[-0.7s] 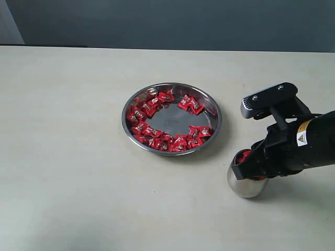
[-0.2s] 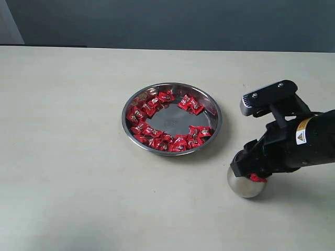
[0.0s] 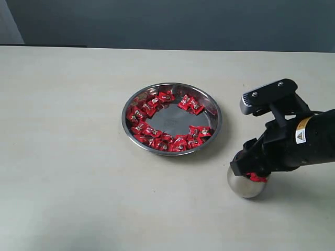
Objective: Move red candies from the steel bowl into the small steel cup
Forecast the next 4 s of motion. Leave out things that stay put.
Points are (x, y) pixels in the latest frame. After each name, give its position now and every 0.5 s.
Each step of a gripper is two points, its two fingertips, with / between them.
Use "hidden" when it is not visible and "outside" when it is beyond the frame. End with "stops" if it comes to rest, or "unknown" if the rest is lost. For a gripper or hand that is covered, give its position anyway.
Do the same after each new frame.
robot's right gripper: (239, 160)/(262, 150) (241, 119)/(248, 116) (245, 70)/(245, 70) outside outside outside stops

